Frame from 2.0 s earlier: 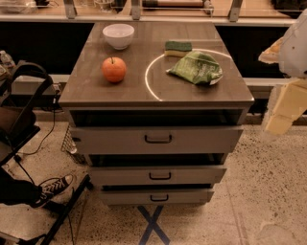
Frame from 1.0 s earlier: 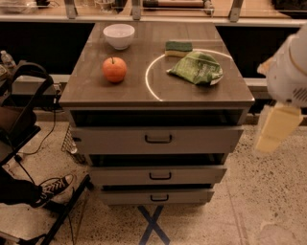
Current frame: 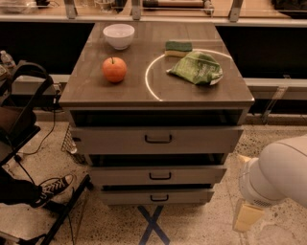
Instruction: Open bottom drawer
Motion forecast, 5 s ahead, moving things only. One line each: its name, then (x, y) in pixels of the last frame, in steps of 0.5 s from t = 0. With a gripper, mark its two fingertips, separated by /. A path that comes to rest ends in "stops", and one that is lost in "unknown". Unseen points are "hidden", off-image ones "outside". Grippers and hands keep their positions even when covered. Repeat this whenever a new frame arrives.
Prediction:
robot gripper with yellow fingers: (238, 156)/(237, 231) (233, 159)/(231, 233) (215, 177)/(214, 243) (196, 192)/(198, 243) (188, 192)/(189, 243) (184, 193)/(185, 243) (177, 193)/(178, 242) (173, 195)/(172, 240) (170, 196)/(168, 240) (164, 197)/(163, 239) (159, 196)/(158, 237)

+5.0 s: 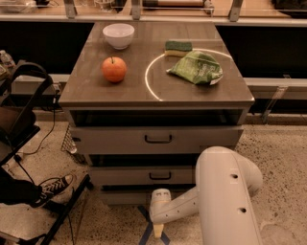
robot gripper with yellow fingers: (159, 196)/(158, 237) (158, 196)/(157, 231) (158, 197)/(158, 224) (159, 199)/(158, 216) (159, 200)/(158, 208) (159, 200)/(158, 208) (159, 200)/(158, 208) (159, 197)/(157, 225) (159, 195)/(158, 236) (159, 195)/(162, 235) (161, 194)/(165, 235)

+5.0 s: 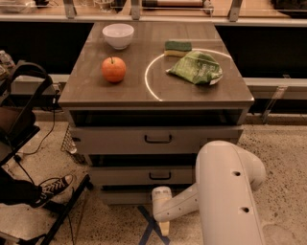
gray bottom drawer with black handle: (157, 195) (157, 195) (157, 194) (157, 195) (157, 198) (157, 201) (157, 201) (157, 204) (157, 204) (157, 207) (157, 207)
robot gripper with yellow fingers: (161, 194)/(165, 235) (163, 194)/(165, 235) (163, 193)/(164, 234) (162, 196)/(162, 222) (162, 203)/(162, 211) (162, 208)/(162, 213) (162, 208)/(162, 212) (163, 215)/(163, 219) (164, 215)/(164, 219) (165, 222)/(165, 226) (165, 221)/(165, 225)

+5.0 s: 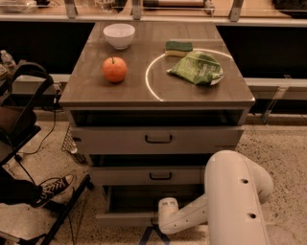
robot gripper with yellow fingers: (165, 221)/(165, 225) (166, 221)/(166, 225) (166, 222)/(166, 226) (166, 223)/(166, 227) (166, 223)/(166, 227) (166, 222)/(166, 231) (166, 219)/(167, 242) (165, 222)/(166, 229) stops

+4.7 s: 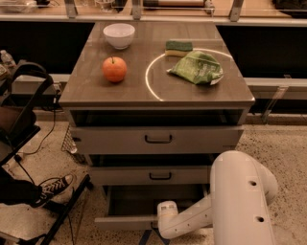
robot gripper with yellow fingers: (165, 225)/(165, 229) (165, 225)/(165, 229) (164, 226)/(164, 229) (164, 226)/(164, 230) (164, 226)/(164, 230) (164, 226)/(164, 230) (164, 226)/(164, 230) (164, 223)/(166, 237) (164, 217)/(167, 236) (164, 214)/(165, 227) (164, 214)/(165, 226)

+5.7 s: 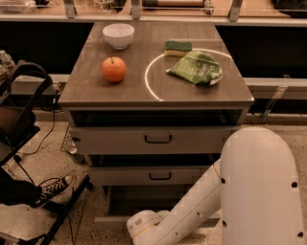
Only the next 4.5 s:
gray bottom drawer with black handle: (157, 208) (157, 208) (157, 208) (157, 208) (157, 208) (157, 208) (157, 208) (157, 208) (157, 216) (157, 222)
robot gripper with yellow fingers: (164, 215)/(164, 225) (183, 210)/(184, 217) (195, 205)/(196, 211) (200, 200)/(202, 206) (200, 198)/(202, 203) (199, 197)/(201, 202) (197, 202)/(198, 207) (194, 209)/(195, 213) (194, 226)/(196, 230) (201, 236)/(203, 239)

